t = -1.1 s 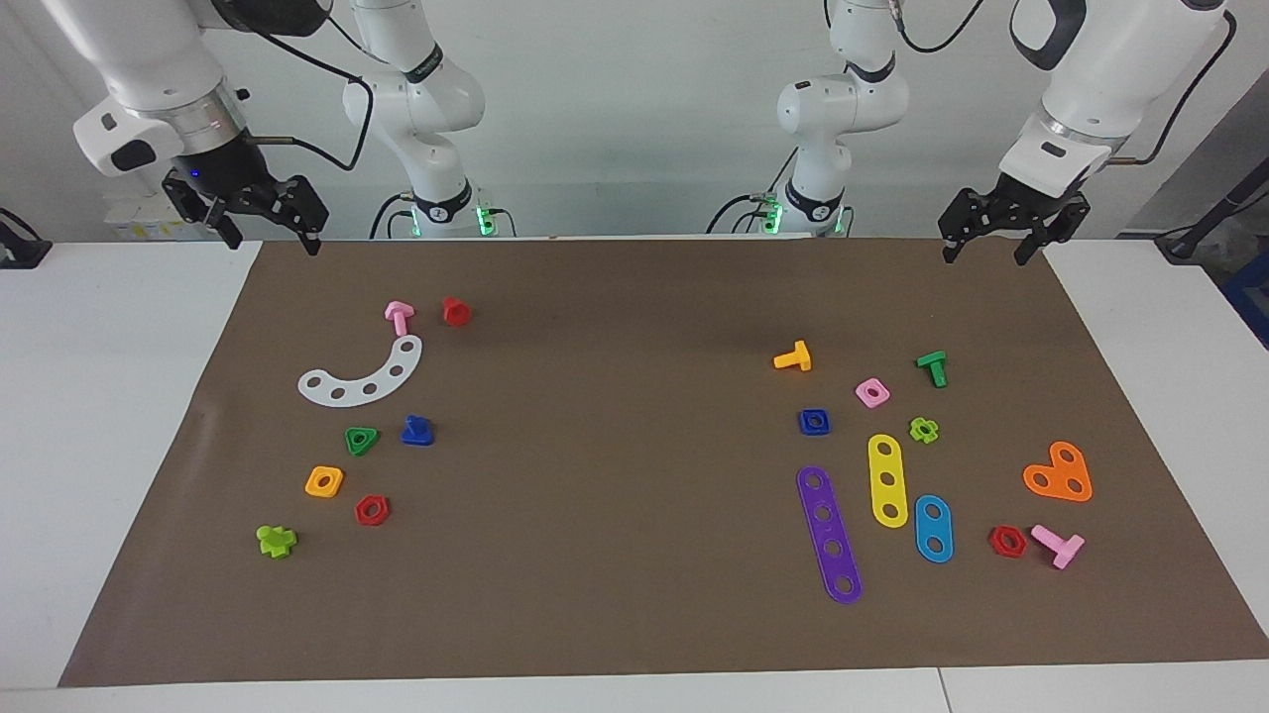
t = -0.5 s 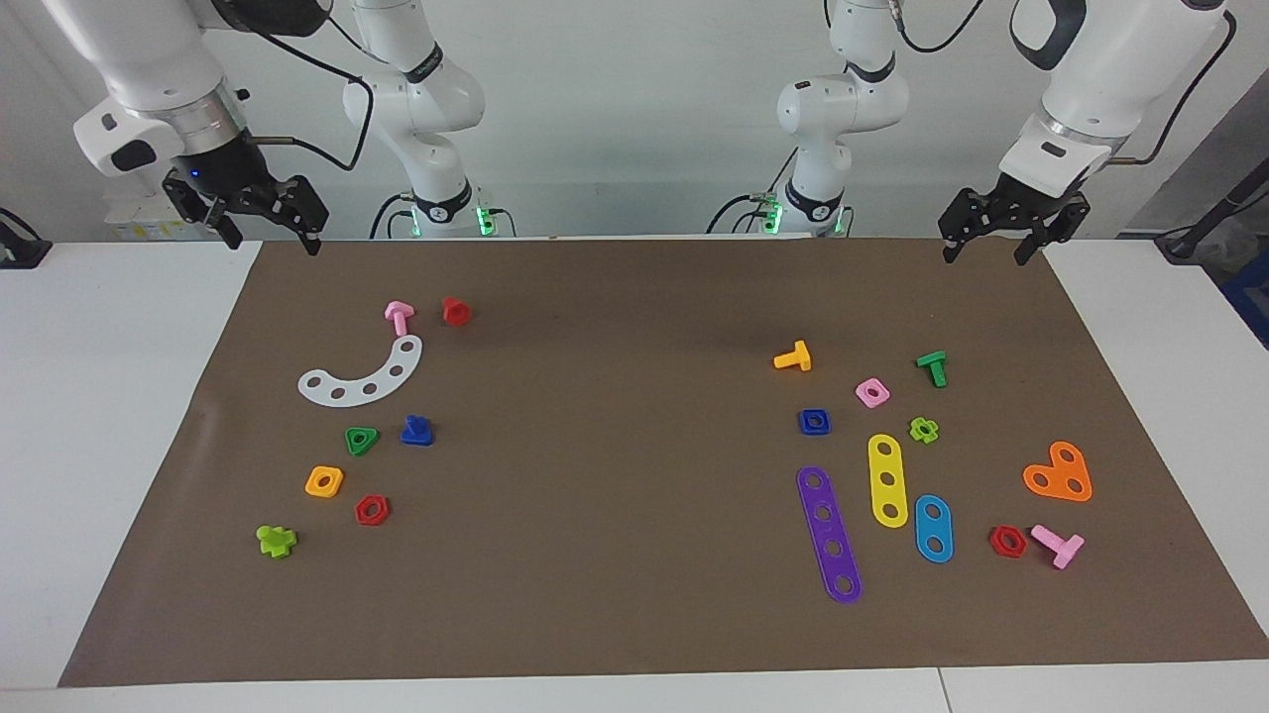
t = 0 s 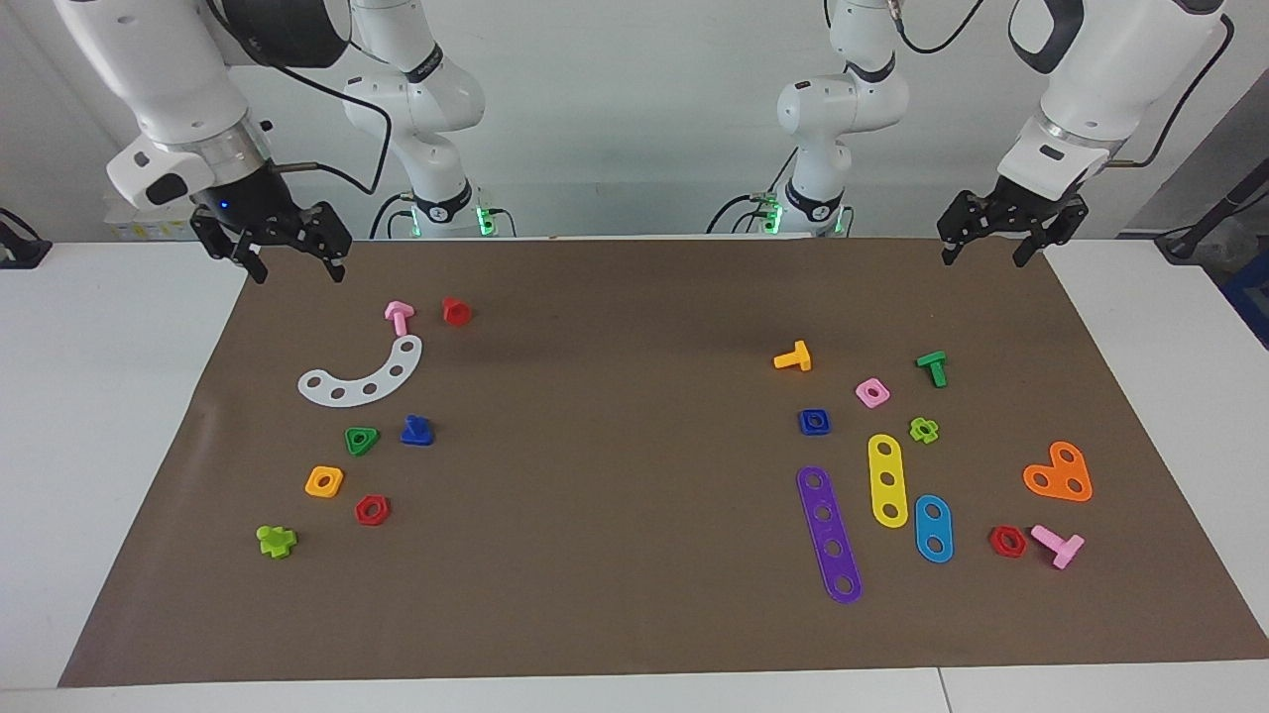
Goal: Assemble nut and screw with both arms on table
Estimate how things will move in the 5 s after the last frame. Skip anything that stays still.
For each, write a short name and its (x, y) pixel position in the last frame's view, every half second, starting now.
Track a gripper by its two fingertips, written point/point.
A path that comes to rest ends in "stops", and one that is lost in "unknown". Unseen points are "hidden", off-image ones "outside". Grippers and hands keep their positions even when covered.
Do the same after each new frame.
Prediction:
blue triangular-head screw: (416, 432) (416, 432) (416, 432) (416, 432) (416, 432) (413, 433) (458, 430) (592, 416) (658, 435) (670, 445) (666, 444)
blue square nut: (813, 422) (813, 422) (813, 422) (813, 422) (813, 422) (813, 421) (817, 419) (826, 418) (806, 414) (779, 414) (755, 419)
robot's left gripper: (953, 259)/(1019, 260) (918, 289)/(982, 290) (846, 371)/(900, 367) (818, 415)/(864, 410) (793, 426)/(834, 423) (801, 423)/(827, 422) (803, 417)/(828, 416) (812, 416)/(839, 414) (796, 412)/(823, 409) (759, 410)/(786, 407) (745, 419)/(772, 416)
robot's right gripper: (264, 278)/(336, 277) (346, 385)/(408, 374) (385, 425)/(433, 413) (394, 431)/(428, 423) (399, 434)/(427, 427) (406, 434)/(418, 431) (421, 425)/(434, 423) (589, 412)/(602, 412) (669, 438)/(680, 439) (663, 442)/(675, 443) (653, 438)/(679, 441)

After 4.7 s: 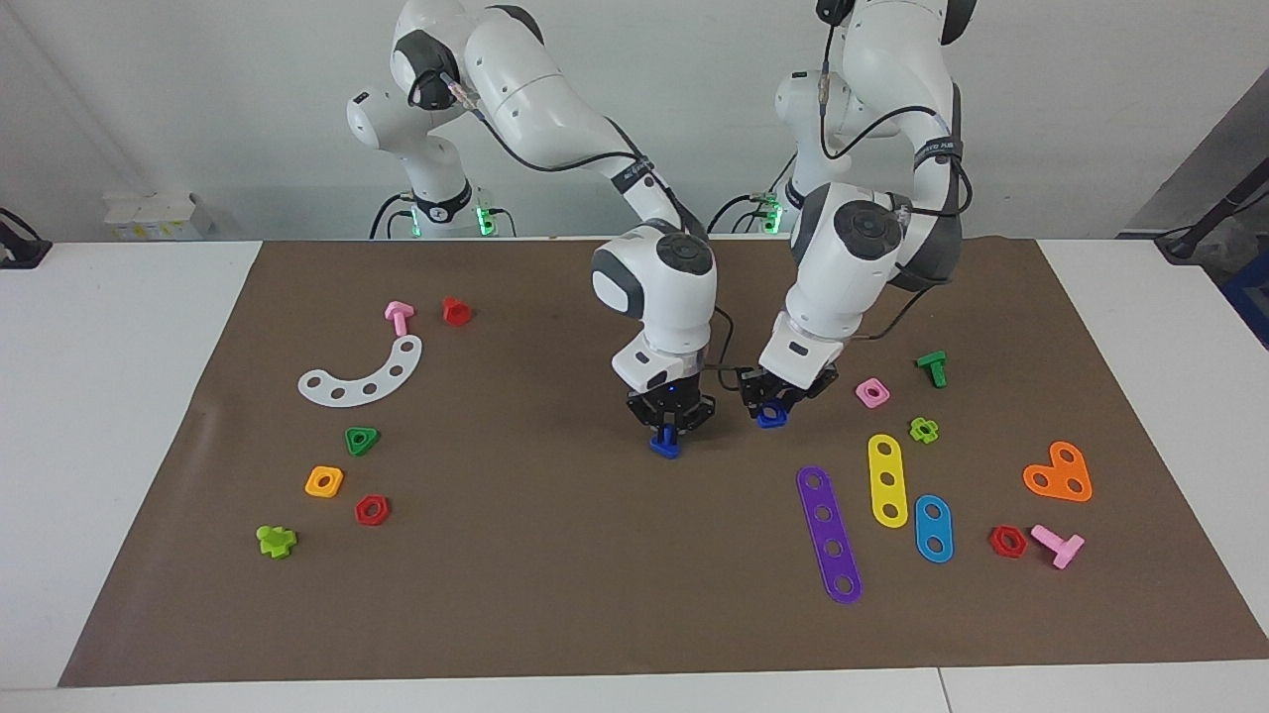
blue square nut: (771, 416) (746, 421) (696, 417) (676, 421) (671, 429) stops
robot's left gripper: (755, 414)/(783, 411) (735, 420)/(762, 416) (679, 417)/(705, 412) (658, 421)/(684, 416) (657, 430)/(683, 424) (656, 433)/(682, 427) (653, 432)/(678, 427) (648, 438)/(696, 429) (732, 422)/(786, 405) (883, 358)/(943, 355) (968, 327)/(1032, 330)
robot's right gripper: (661, 440)/(672, 442) (623, 426)/(668, 432) (443, 353)/(510, 356) (291, 285)/(362, 293) (233, 232)/(307, 239) (237, 237)/(310, 243) (243, 238)/(316, 243) (248, 246)/(321, 249) stops

